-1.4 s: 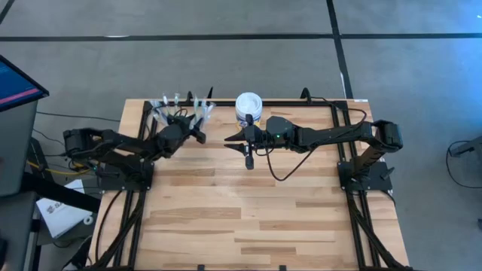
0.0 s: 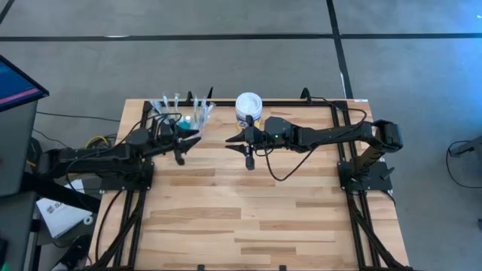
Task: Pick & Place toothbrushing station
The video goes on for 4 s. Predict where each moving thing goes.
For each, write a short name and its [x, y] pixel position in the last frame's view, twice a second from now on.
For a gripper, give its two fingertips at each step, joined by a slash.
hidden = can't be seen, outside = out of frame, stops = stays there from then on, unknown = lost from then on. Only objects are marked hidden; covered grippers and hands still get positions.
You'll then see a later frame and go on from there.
robot's left gripper: [199, 131]/[201, 136] [196, 144]/[196, 150] [185, 147]/[185, 154] [187, 146]/[187, 152] [188, 148]/[188, 154] [191, 154]/[190, 160] stops
robot's right gripper: [225, 146]/[225, 141] [229, 148]/[229, 146] [256, 150]/[256, 150] [275, 149]/[275, 149] [283, 147]/[283, 147] [287, 149]/[287, 149] [294, 153]/[294, 153] [297, 154]/[297, 154] [303, 154]/[303, 154]

